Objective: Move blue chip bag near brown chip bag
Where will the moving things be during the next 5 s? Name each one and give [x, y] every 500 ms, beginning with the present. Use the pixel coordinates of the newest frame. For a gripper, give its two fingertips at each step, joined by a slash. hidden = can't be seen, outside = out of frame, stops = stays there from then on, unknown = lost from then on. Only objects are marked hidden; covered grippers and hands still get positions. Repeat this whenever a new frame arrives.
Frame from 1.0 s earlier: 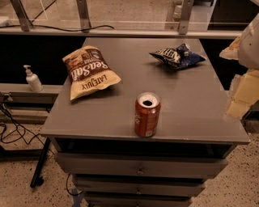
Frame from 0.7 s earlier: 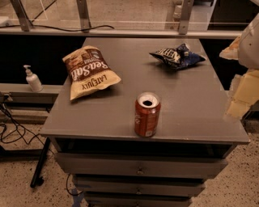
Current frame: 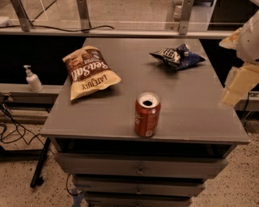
blue chip bag: [178, 57] [178, 57] [178, 57] [178, 57] [178, 58] [178, 58] [178, 58] [175, 53] [168, 46] [153, 49] [135, 56]
robot gripper: [223, 106]/[220, 44] [208, 87]/[214, 31] [194, 67]/[208, 18] [179, 68]/[196, 28] [174, 65]/[188, 37] [174, 61]/[182, 44] [174, 57]/[176, 52] [171, 51]/[173, 47] [166, 43]/[168, 39] [151, 46]/[153, 42] [133, 53]/[135, 49]

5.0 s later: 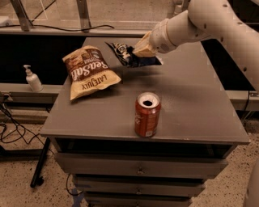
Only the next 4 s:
blue chip bag: [135, 56] [125, 62] [116, 69] [110, 73] [110, 73] stops
brown chip bag: [89, 72] [85, 72] [80, 73] [77, 73] stops
robot gripper: [133, 53]/[135, 49] [123, 60]/[125, 55] [114, 66]/[115, 61] [107, 72]/[109, 63] [108, 78]/[110, 57] [109, 84]/[111, 52] [115, 88]/[119, 44] [140, 81]/[147, 37] [179, 69]/[191, 22]

